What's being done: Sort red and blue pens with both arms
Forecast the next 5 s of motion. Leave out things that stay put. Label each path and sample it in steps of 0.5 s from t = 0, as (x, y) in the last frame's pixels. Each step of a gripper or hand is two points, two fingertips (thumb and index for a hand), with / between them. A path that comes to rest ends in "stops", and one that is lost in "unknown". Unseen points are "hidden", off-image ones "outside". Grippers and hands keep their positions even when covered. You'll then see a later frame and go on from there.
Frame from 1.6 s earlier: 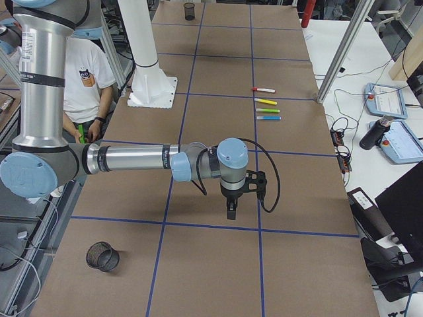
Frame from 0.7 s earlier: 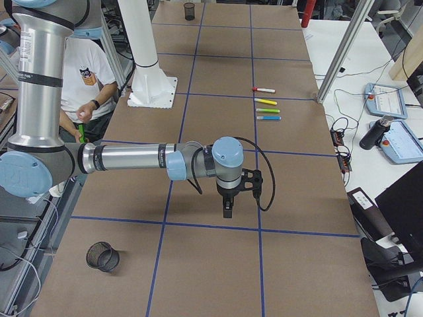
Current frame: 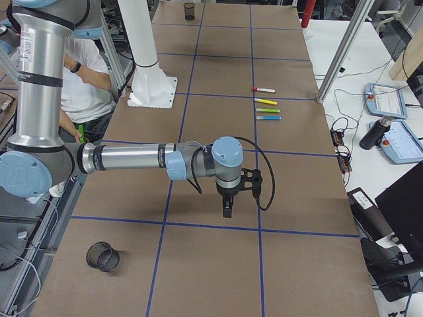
hand on the right: (56, 56)/(52, 58) (57, 66)/(53, 70) (58, 76)/(54, 81) (62, 90)/(59, 95) (74, 111)/(74, 116) (87, 133)/(89, 137) (89, 136)/(91, 140) stops
robot's left gripper: outside outside outside outside outside outside/(238, 4) (246, 18)/(244, 23) (251, 42)/(249, 49) (258, 65)/(257, 73) (256, 77)/(255, 84) (255, 83)/(255, 88)
robot's right gripper: (229, 191)/(228, 214) (230, 190)/(230, 213) (229, 186)/(229, 208) (228, 183)/(228, 205) (228, 182)/(228, 204) stops

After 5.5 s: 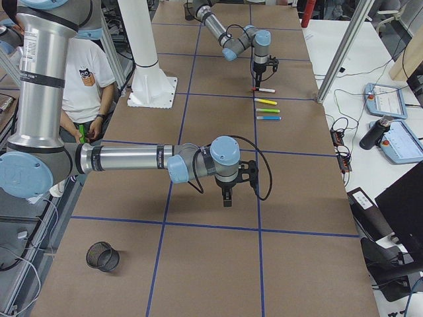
white marker with red cap: (264, 90) (264, 90) (264, 90) (264, 90) (265, 89) (266, 82) (269, 67) (272, 51) (270, 33) (268, 16) hidden
robot's left gripper: (257, 86)/(256, 92) (256, 87)/(256, 92) (256, 88)/(255, 92) (256, 89)/(255, 92) (256, 90)/(256, 91) (257, 85)/(257, 87) (259, 69)/(259, 71) (263, 52)/(264, 54) (264, 32)/(264, 33) (259, 16)/(260, 18) (248, 7)/(249, 8)
robot's right gripper: (226, 180)/(228, 202) (226, 181)/(227, 202) (226, 181)/(227, 202) (226, 181)/(227, 202) (226, 181)/(227, 202) (226, 181)/(227, 202) (226, 181)/(227, 202) (227, 180)/(228, 201) (228, 176)/(229, 197) (230, 174)/(231, 194) (231, 174)/(231, 194)

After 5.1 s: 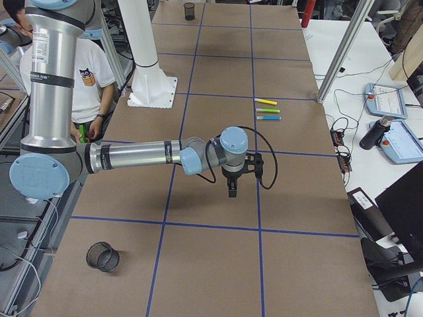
robot's left gripper: (246, 4)/(247, 5) outside outside (209, 1)/(211, 2) outside outside outside outside outside outside outside

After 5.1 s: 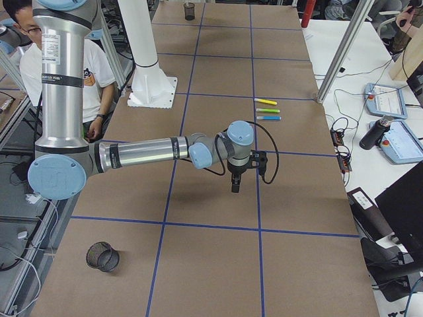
robot's left gripper: outside outside/(185, 0) outside/(192, 0) outside outside outside outside outside outside outside outside
robot's right gripper: (236, 172)/(235, 190) (236, 172)/(235, 190) (237, 171)/(235, 190) (237, 169)/(235, 188) (236, 168)/(234, 186) (240, 164)/(238, 182) (252, 152)/(252, 169) (260, 132)/(260, 147) (260, 116)/(259, 129) (262, 112)/(260, 124) (261, 114)/(260, 124)

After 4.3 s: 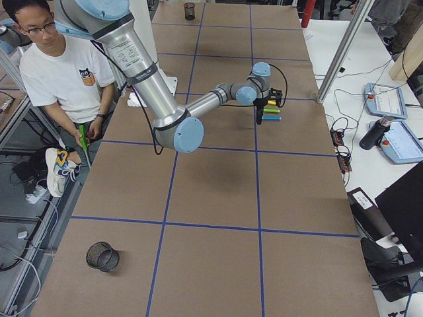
blue marker: (268, 118) (268, 118) (270, 120) (273, 122) (275, 131) (280, 160) (272, 189) (255, 218) (227, 229) (195, 232) (163, 235)
robot's right gripper: (260, 113)/(259, 125) (262, 113)/(261, 124) (260, 115)/(258, 123) (260, 118)/(259, 120) (264, 125)/(264, 127) (271, 154)/(270, 156) (262, 197)/(262, 200) (243, 217)/(243, 221) (209, 228)/(209, 232) (180, 226)/(179, 230) (152, 227)/(151, 231)

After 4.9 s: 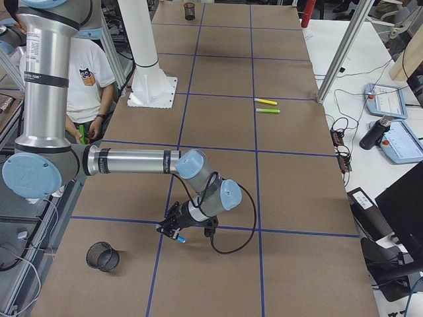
blue marker: (171, 234) (141, 238) (111, 242) (88, 246) (86, 250) (89, 250) (94, 252) (97, 254) (99, 255) stops
robot's right gripper: (160, 226)/(159, 230) (131, 228)/(129, 232) (99, 232)/(97, 236) (76, 237)/(74, 242) (76, 239)/(74, 244) (80, 240)/(77, 244) (86, 243)/(84, 248) (91, 239)/(83, 252) (110, 232)/(97, 258) (146, 240)/(139, 267) (184, 243)/(185, 269)

